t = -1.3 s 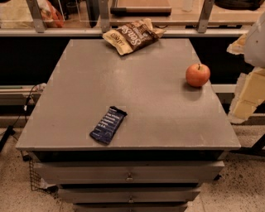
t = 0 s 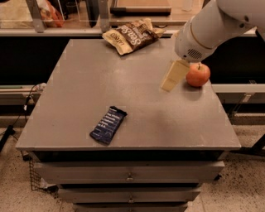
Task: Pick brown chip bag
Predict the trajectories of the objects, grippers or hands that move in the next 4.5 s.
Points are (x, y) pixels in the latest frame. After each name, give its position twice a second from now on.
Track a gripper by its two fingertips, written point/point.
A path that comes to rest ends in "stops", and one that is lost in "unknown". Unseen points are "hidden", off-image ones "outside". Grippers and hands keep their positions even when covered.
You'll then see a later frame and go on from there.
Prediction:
brown chip bag: (133, 36) (133, 36) (133, 36) (133, 36) (133, 36) (133, 36) (132, 36) (132, 33) (130, 29) (126, 24)
robot gripper: (165, 89)/(173, 36) (157, 82)/(167, 32) (142, 68)/(154, 27) (125, 55)/(141, 24) (113, 46)/(131, 22) (114, 45)/(130, 23) (116, 46)/(130, 26) (122, 43)/(130, 30) (126, 37)/(129, 29) (126, 29)/(129, 22)

